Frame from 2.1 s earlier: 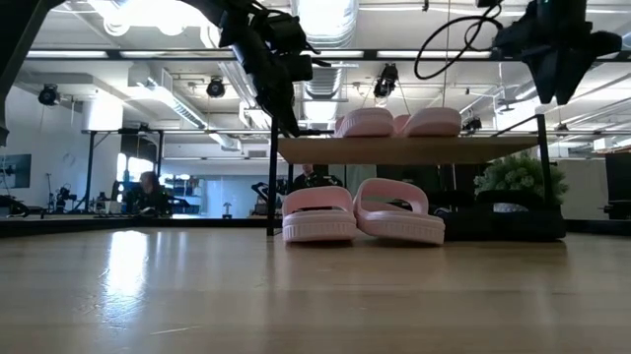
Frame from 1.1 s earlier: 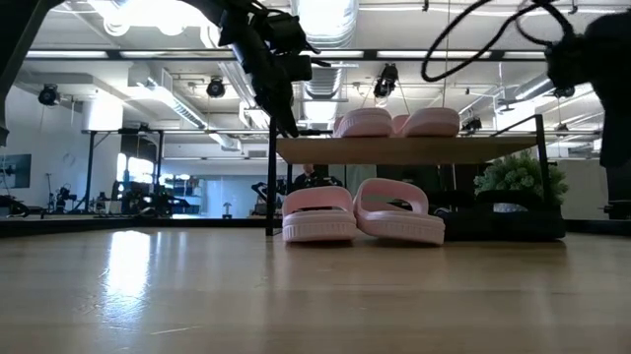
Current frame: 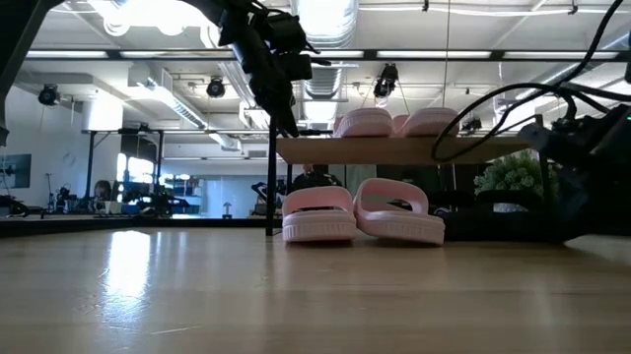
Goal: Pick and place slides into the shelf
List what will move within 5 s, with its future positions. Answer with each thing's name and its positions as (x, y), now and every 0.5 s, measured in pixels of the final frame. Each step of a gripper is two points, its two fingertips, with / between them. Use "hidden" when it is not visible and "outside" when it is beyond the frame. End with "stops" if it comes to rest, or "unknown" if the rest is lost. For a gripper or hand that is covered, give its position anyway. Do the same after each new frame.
pink slide sandal: (397, 212) (398, 212) (398, 211) (398, 211) (398, 211) (398, 211) (396, 212) (389, 213) (385, 213) stops
robot's left gripper: (296, 136)/(296, 136) (296, 136)/(296, 136) (296, 136)/(296, 136) (298, 116)/(298, 116) (269, 71)/(269, 71) (227, 83)/(227, 83) (224, 107)/(224, 107) (235, 132)/(235, 132) (284, 155)/(284, 155) (334, 213)/(334, 213) (323, 218)/(323, 218)
robot's right gripper: (547, 242)/(547, 243) (582, 238)/(582, 238) (570, 233)/(571, 233) (528, 212)/(529, 212) (485, 195)/(486, 195) (432, 162)/(432, 163) (409, 236)/(410, 236) (393, 223)/(393, 224) (400, 141)/(400, 141) (437, 121)/(438, 121) (447, 116)/(448, 117)

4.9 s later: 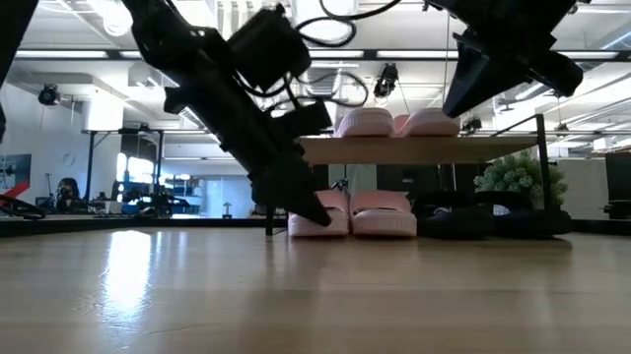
robot's left gripper: (331, 217)/(331, 217) (335, 170)/(335, 170) (247, 115)/(247, 115) (261, 159)/(261, 159) (286, 177)/(286, 177) (280, 176)/(280, 176) (275, 182)/(275, 182) (275, 181)/(275, 181) (275, 181)/(275, 181) (278, 176)/(278, 176) (278, 176)/(278, 176)
robot's right gripper: (447, 117)/(448, 117) (455, 114)/(456, 114) (447, 183)/(448, 183) (422, 201)/(422, 202) (411, 205)/(412, 205) (367, 214)/(368, 214) (363, 217)/(363, 217) (365, 217)/(366, 217) (345, 207)/(346, 207) (426, 194)/(427, 194) (457, 234)/(458, 235)

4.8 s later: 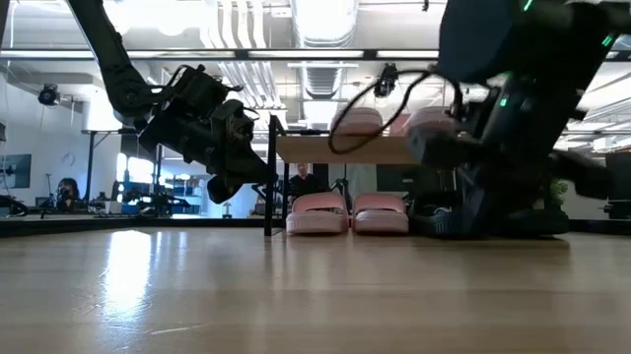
pink slide sandal: (357, 123) (357, 123) (357, 123) (357, 123) (357, 123) (357, 123) (357, 123) (359, 121) (361, 119) (362, 121) (370, 122)
pink slide sandal: (427, 123) (427, 123) (427, 123) (427, 123) (427, 123) (427, 123) (427, 123) (429, 121) (431, 119) (432, 121) (440, 122)
robot's left gripper: (278, 176)/(278, 176) (278, 177)/(278, 177) (278, 177)/(278, 177) (277, 178)/(277, 178) (277, 178)/(277, 178) (277, 178)/(277, 178) (277, 179)/(277, 179) (277, 179)/(277, 179) (273, 129)/(273, 129) (255, 62)/(255, 62) (374, 115)/(374, 115)
robot's right gripper: (463, 231)/(464, 231) (445, 234)/(446, 234) (428, 223)/(428, 223) (524, 206)/(525, 206) (603, 240)/(603, 240) (569, 239)/(570, 239) (579, 235)/(580, 235) (570, 230)/(570, 230) (575, 226)/(576, 226) (575, 221)/(576, 221) (553, 168)/(553, 168)

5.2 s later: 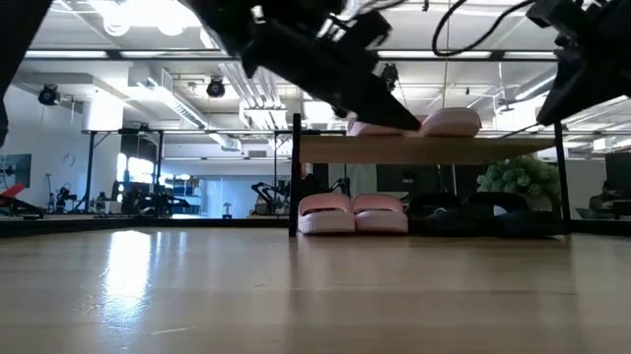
robot's left gripper: (418, 122)/(418, 122) (422, 131)/(422, 131) (463, 154)/(463, 154) (465, 165)/(465, 165) (448, 200)/(448, 200) (441, 219)/(441, 219) stops
robot's right gripper: (540, 126)/(541, 127) (550, 123)/(551, 123) (566, 100)/(566, 100) (565, 80)/(565, 80) (564, 81)/(565, 81) (581, 93)/(582, 94) outside (570, 222)/(571, 222) (555, 237)/(556, 237) (528, 234)/(529, 234) (523, 231)/(524, 231)

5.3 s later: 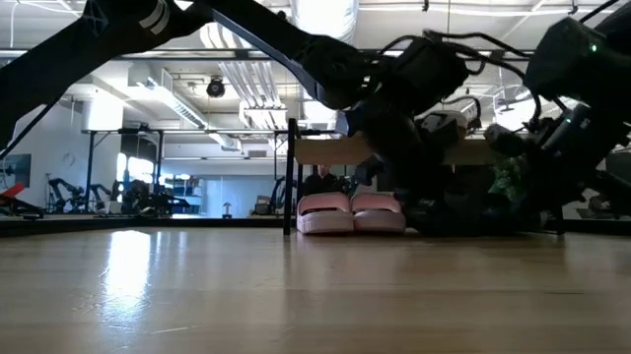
robot's left gripper: (445, 209)/(445, 209) (465, 154)/(465, 154) (424, 43)/(424, 43) (290, 41)/(290, 41) (263, 102)/(263, 102) (277, 97)/(277, 97) (312, 71)/(312, 71) (326, 122)/(326, 122) (338, 147)/(338, 147) (344, 146)/(344, 146) (351, 142)/(351, 142)
robot's right gripper: (514, 222)/(514, 222) (516, 188)/(517, 188) (543, 123)/(544, 123) (514, 67)/(514, 68) (510, 67)/(511, 67) (512, 82)/(513, 82) (458, 86)/(459, 86) (483, 95)/(483, 95) (466, 104)/(466, 104) (457, 122)/(458, 122) (455, 124)/(455, 124)

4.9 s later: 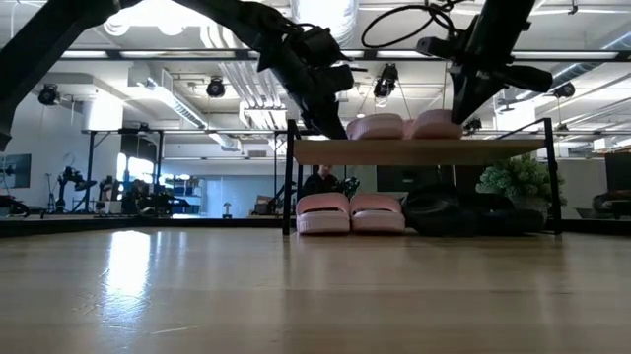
robot's left gripper: (349, 143)/(349, 143) (356, 140)/(356, 140) (349, 146)/(349, 146) (339, 39)/(339, 39) outside outside outside (169, 24)/(169, 24) (161, 74)/(161, 74) (164, 112)/(164, 112) (166, 121)/(166, 121)
robot's right gripper: (455, 124)/(456, 124) (457, 126)/(457, 126) (457, 122)/(458, 122) (451, 65)/(451, 66) outside outside outside (505, 32)/(505, 33) (506, 63)/(505, 64) (498, 94)/(498, 94) (498, 98)/(498, 98)

